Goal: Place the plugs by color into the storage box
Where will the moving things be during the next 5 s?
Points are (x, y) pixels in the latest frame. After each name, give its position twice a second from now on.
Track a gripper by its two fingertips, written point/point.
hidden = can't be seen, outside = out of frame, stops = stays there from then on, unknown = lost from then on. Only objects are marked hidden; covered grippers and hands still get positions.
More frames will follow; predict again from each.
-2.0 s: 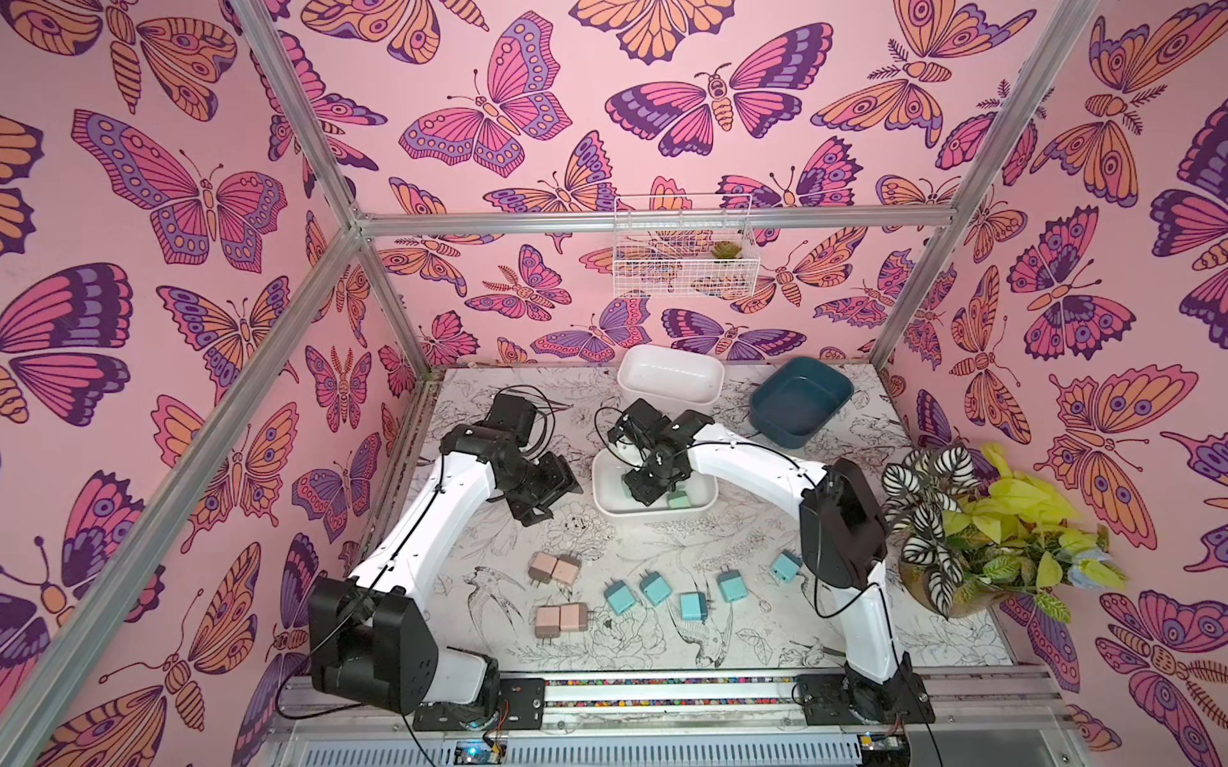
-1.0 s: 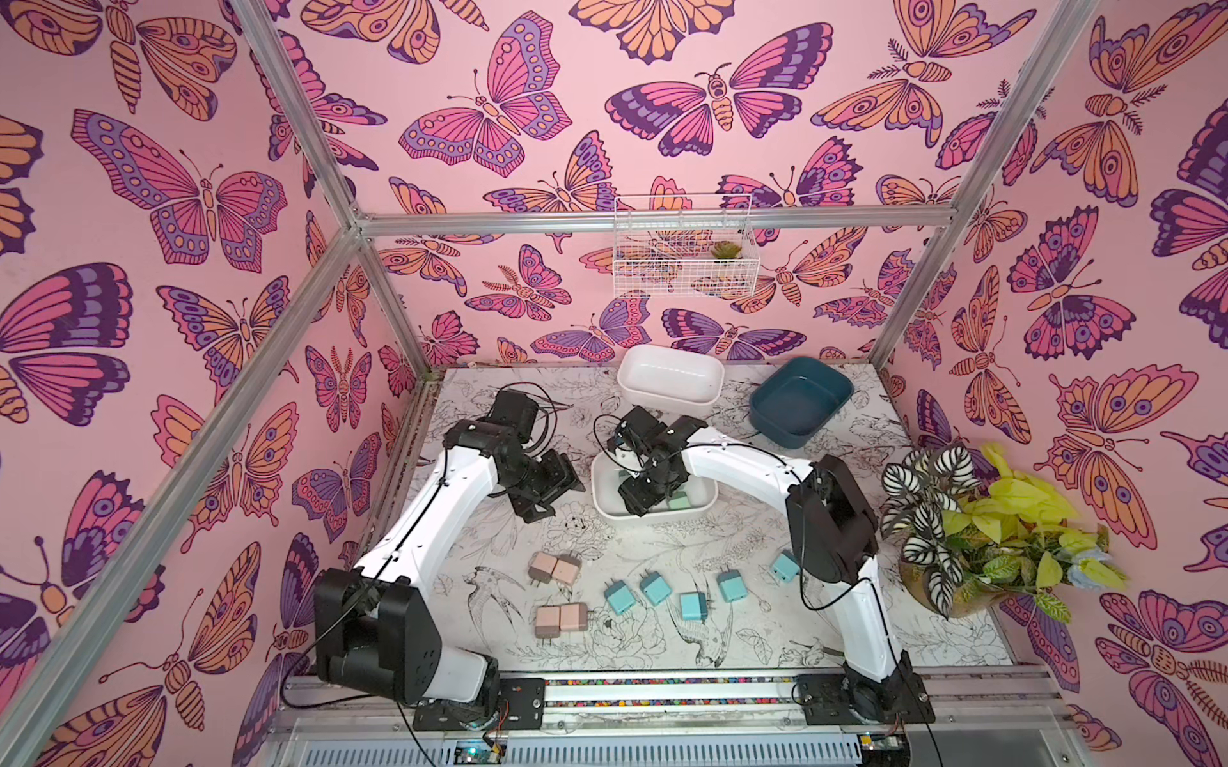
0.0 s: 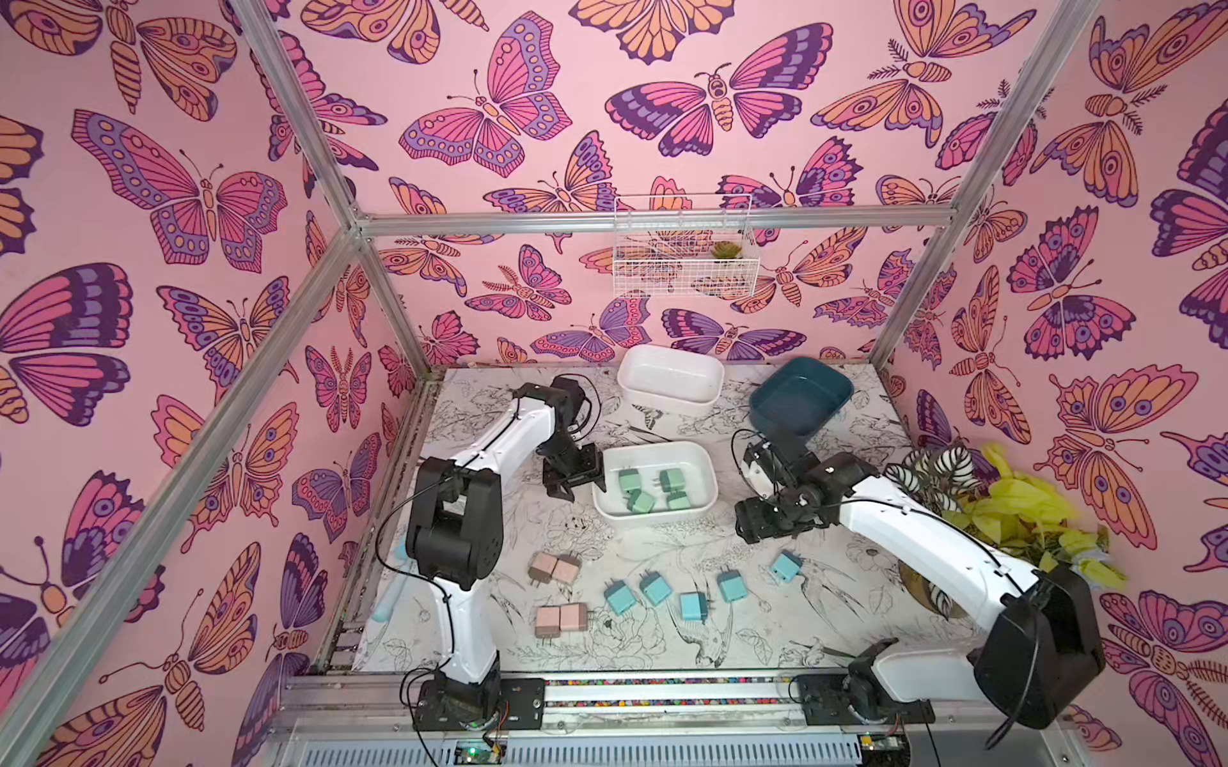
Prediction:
white storage box: (654, 481) (654, 481) (654, 481) (650, 481) (557, 476) (543, 477) stops
dark teal storage box: (800, 401) (800, 401) (800, 401) (800, 401) (800, 401) (800, 401) (798, 408) (769, 457) (702, 491) stops
green plug: (639, 500) (639, 500) (639, 500) (637, 500) (551, 497) (535, 497) stops
green plug: (629, 479) (629, 479) (629, 479) (627, 479) (546, 476) (528, 476) (528, 476) (528, 476) hidden hidden hidden
green plug: (672, 479) (672, 479) (672, 479) (670, 479) (587, 478) (572, 477) stops
green plug: (677, 500) (677, 500) (677, 500) (675, 500) (586, 499) (568, 499) stops
robot's left gripper: (576, 499)/(607, 490) (550, 504)/(576, 492) (586, 480)/(618, 469) (567, 514)/(596, 506) (478, 504)/(505, 489) (489, 489)/(520, 461) (513, 493)/(542, 462) (528, 494)/(558, 464) (530, 498)/(560, 468) (540, 498)/(572, 470) (563, 491)/(595, 466)
robot's right gripper: (737, 531)/(771, 525) (732, 528)/(765, 523) (726, 528)/(759, 524) (724, 527)/(756, 523) (727, 521)/(760, 517) (755, 430)/(788, 431) (752, 436)/(783, 435) (698, 485)/(724, 487) (622, 465)/(648, 471) (764, 493)/(802, 506) (789, 560)/(827, 579)

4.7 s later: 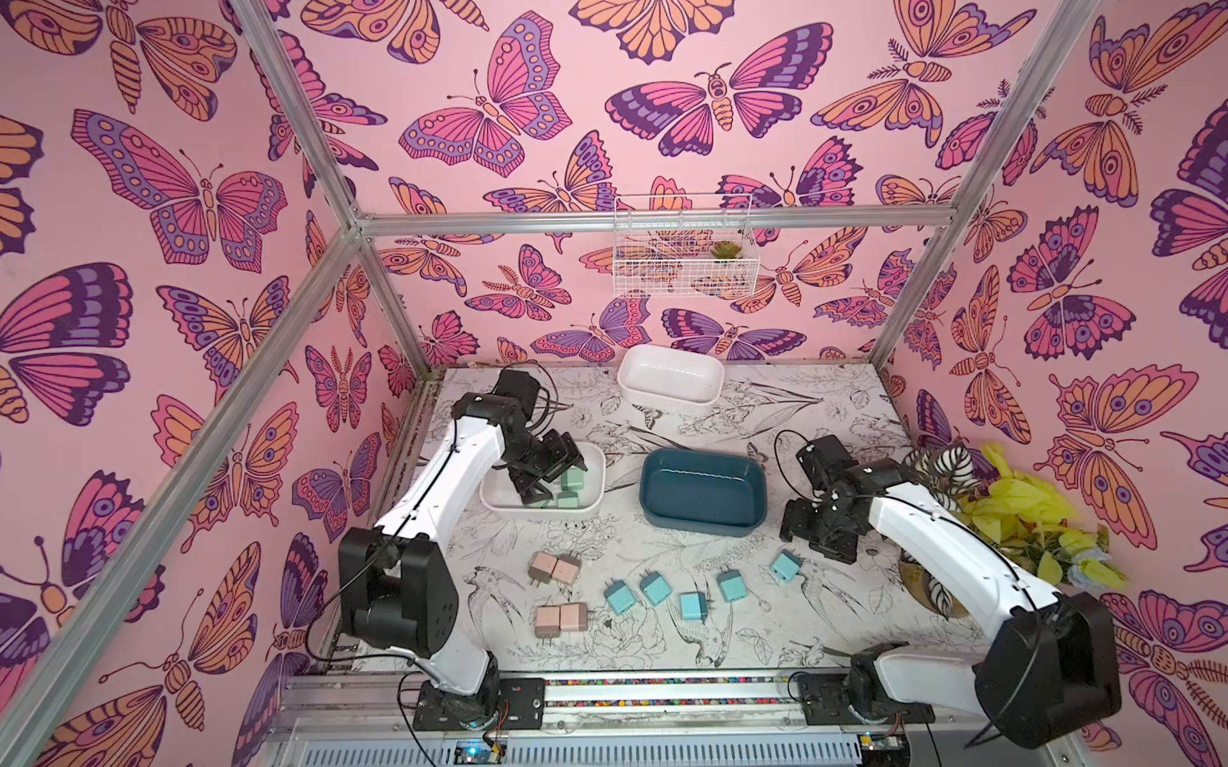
blue plug: (785, 566) (785, 566) (786, 567) (791, 559) (776, 500) (718, 486) (673, 489) (673, 489) (673, 489) (674, 496) (675, 502)
robot's left gripper: (554, 495)/(587, 469) (562, 491)/(595, 466) (562, 491)/(595, 466) (562, 492)/(595, 466) (564, 490)/(596, 464) (557, 490)/(589, 463) (558, 491)/(589, 464) (561, 492)/(593, 466) (577, 500)/(610, 475) stops
robot's right gripper: (784, 539)/(823, 555) (779, 555)/(812, 575) (772, 557)/(799, 576) (783, 565)/(803, 577) (768, 486)/(789, 497) (681, 478)/(700, 482) (661, 482)/(695, 486) (728, 507)/(768, 508) (730, 578)/(768, 571) (713, 590)/(746, 580) (722, 581)/(748, 574)

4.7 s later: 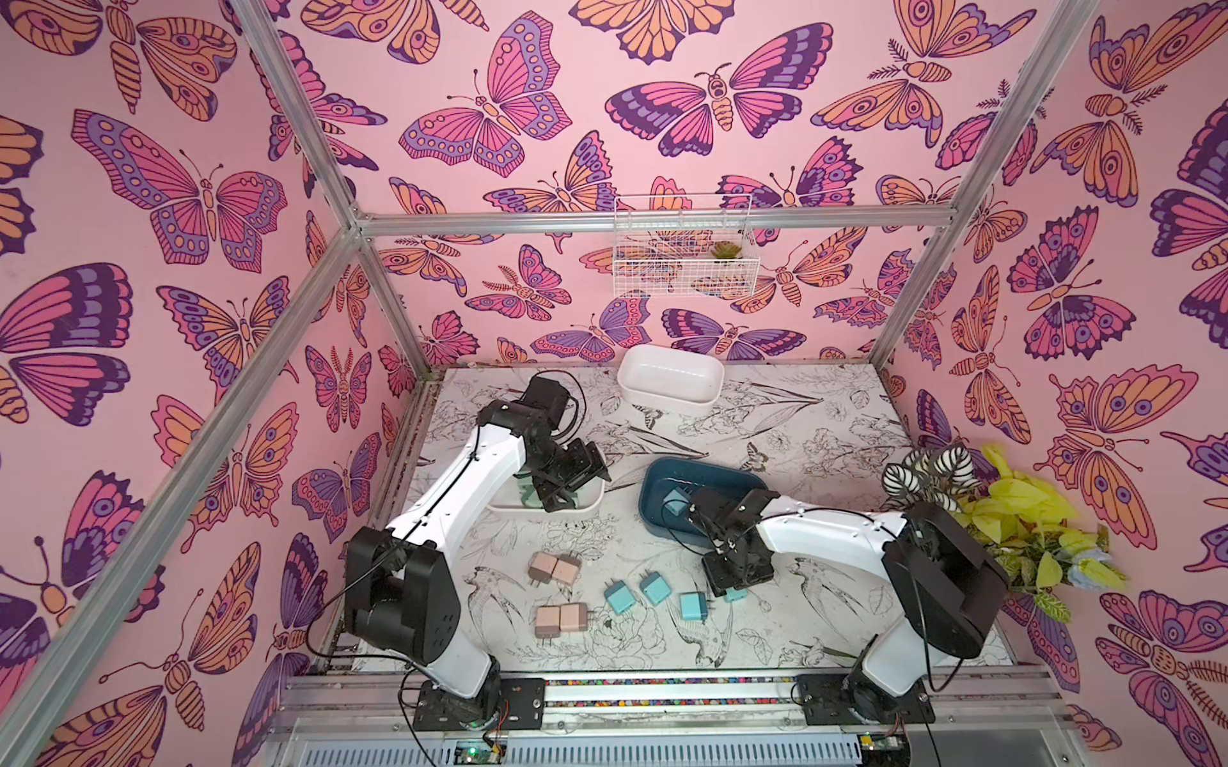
blue plug: (733, 587) (735, 587) (737, 587) hidden hidden (712, 512) hidden (706, 506) stops
robot's left gripper: (577, 504)/(610, 479) (577, 504)/(610, 479) (577, 504)/(610, 480) (577, 505)/(610, 480) (577, 505)/(610, 480) (575, 505)/(609, 480) (574, 505)/(608, 480) (575, 510)/(608, 485) (556, 523)/(586, 493) stops
robot's right gripper: (717, 590)/(747, 581) (722, 586)/(752, 577) (722, 593)/(748, 586) (731, 588)/(752, 582) (707, 521)/(729, 515) (700, 515)/(722, 511) (701, 503)/(739, 493) (708, 607)/(736, 578) (690, 622)/(712, 591) (682, 613)/(696, 591) (682, 614)/(695, 597)

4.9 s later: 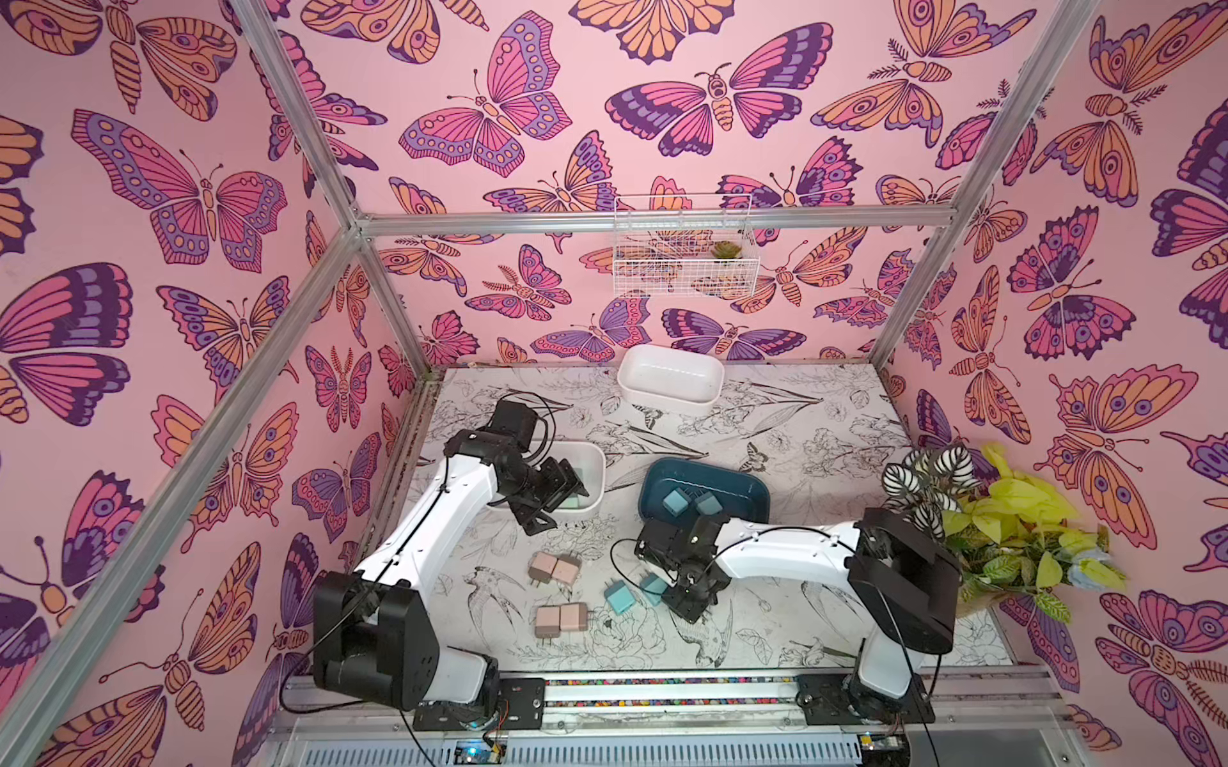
robot's right gripper: (682, 614)/(695, 596) (688, 605)/(702, 587) (709, 537)/(726, 524) (715, 529)/(731, 519) (698, 543)/(718, 530) (684, 525)/(713, 507) (653, 601)/(680, 575) (647, 601)/(669, 580) (650, 591)/(665, 576) (638, 523)/(655, 509) (662, 533)/(679, 521)

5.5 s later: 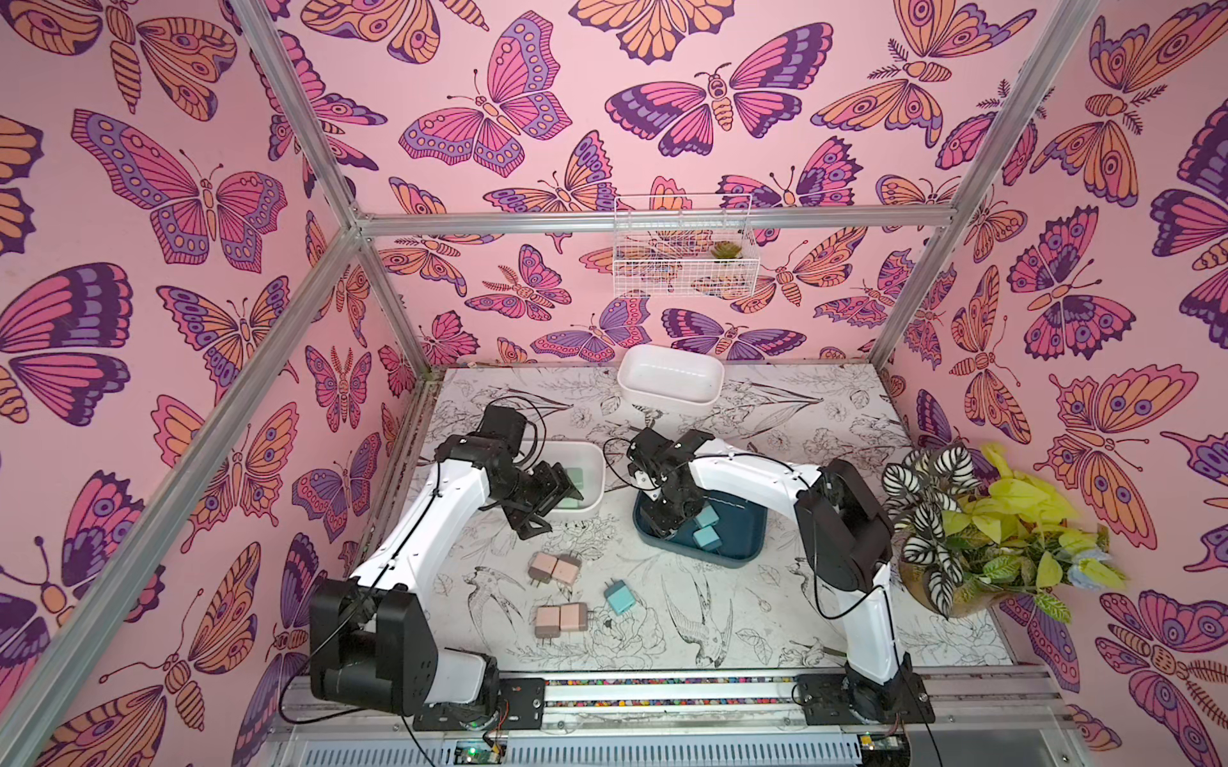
blue plug: (620, 596) (620, 596) (620, 596) (620, 598) (624, 600) (644, 566) (707, 527) (738, 519) stops
robot's left gripper: (552, 527)/(582, 497) (545, 516)/(573, 485) (518, 507)/(544, 474) (518, 517)/(545, 485) stops
robot's right gripper: (655, 536)/(674, 523) (637, 528)/(669, 504) (608, 603)/(637, 574) (600, 607)/(628, 582) (608, 605)/(625, 589) (615, 582)/(633, 567) (709, 509)/(729, 502) (724, 526)/(744, 520) (712, 516)/(741, 507) (611, 512)/(640, 497) (620, 531)/(642, 520)

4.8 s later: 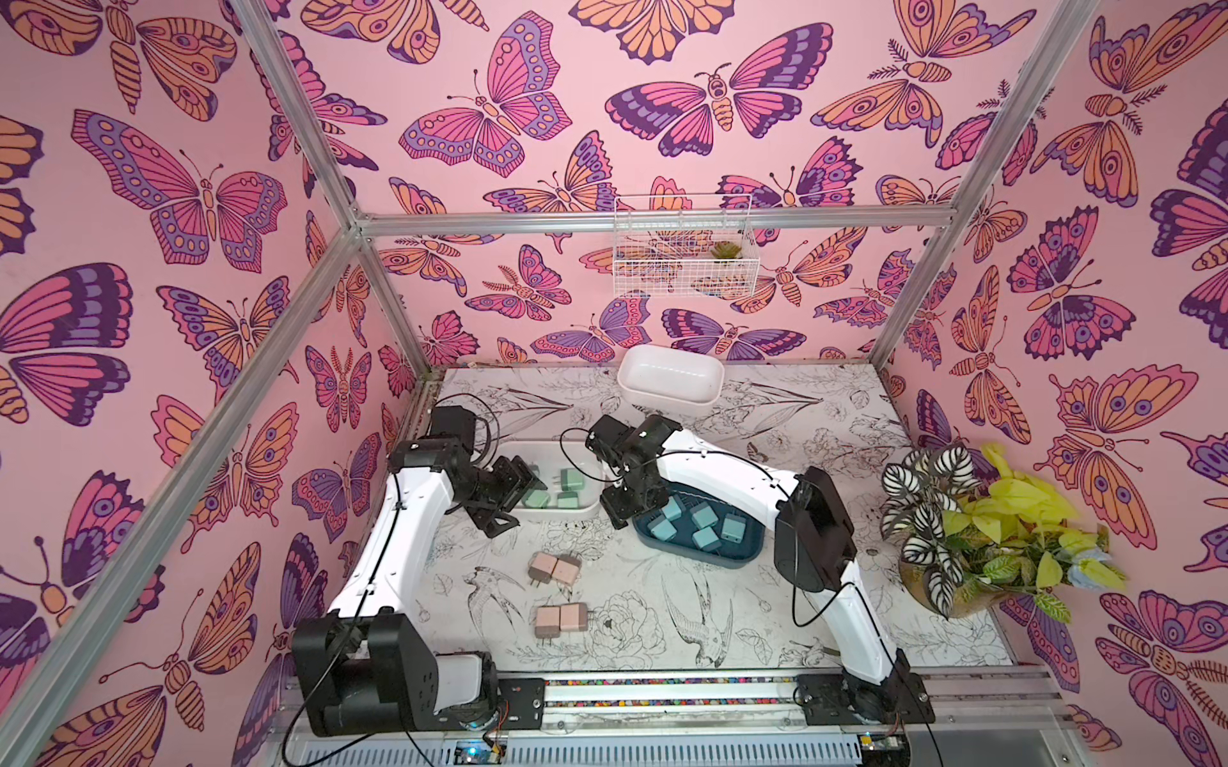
dark teal storage box: (700, 516) (700, 516) (706, 527) (707, 527) (708, 527) (709, 527) (714, 526) (724, 523) (738, 516) (753, 511) (762, 508)
blue plug: (704, 516) (704, 516) (710, 525) (710, 525) (710, 525) (710, 525) (714, 525) (724, 521) (737, 516) (750, 511) (758, 508)
blue plug: (706, 537) (706, 537) (714, 546) (715, 548) (716, 548) (716, 548) (719, 547) (730, 542) (745, 537) (760, 532) (767, 529)
blue plug: (662, 529) hidden hidden (672, 546) (672, 546) (672, 546) (675, 546) (687, 544) (702, 539) (718, 533) (725, 529)
blue plug: (733, 527) (733, 527) (739, 533) (740, 533) (741, 533) (741, 533) (743, 532) (753, 528) (767, 521) (782, 515) (791, 512)
robot's right gripper: (614, 526)/(640, 513) (637, 550)/(652, 542) (657, 568)/(668, 559) (673, 551)/(697, 536) (656, 524)/(683, 514) (633, 544)/(657, 533) (642, 547)/(659, 539) (658, 554)/(673, 545) (688, 542)/(708, 532) (681, 532)/(703, 523) (722, 525)/(739, 518)

